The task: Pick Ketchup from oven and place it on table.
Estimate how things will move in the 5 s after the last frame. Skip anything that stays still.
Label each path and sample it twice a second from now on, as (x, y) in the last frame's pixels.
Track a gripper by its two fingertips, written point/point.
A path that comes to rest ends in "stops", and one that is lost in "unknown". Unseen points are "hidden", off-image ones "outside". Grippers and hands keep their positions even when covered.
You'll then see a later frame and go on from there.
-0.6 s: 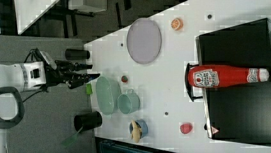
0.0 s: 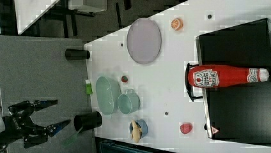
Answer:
red ketchup bottle: (227, 76) (227, 76) (227, 76) (227, 76) (227, 73) (218, 68) (193, 62) (157, 54) (117, 49) (124, 61) (139, 74)
black two-finger robot gripper: (58, 102)/(71, 121) (126, 88)/(138, 112) (190, 74)/(202, 103) (209, 67)/(216, 95) (210, 65)/(216, 89) (203, 63)/(209, 83) (181, 59)/(191, 78) (151, 55)/(163, 71) (119, 55)/(129, 63) (125, 66)/(135, 73) (139, 76)/(147, 83)

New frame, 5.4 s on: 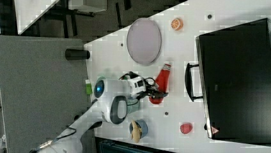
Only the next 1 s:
black two-finger robot gripper: (160, 87)/(168, 94) (137, 78)/(147, 88) (113, 69)/(125, 82)

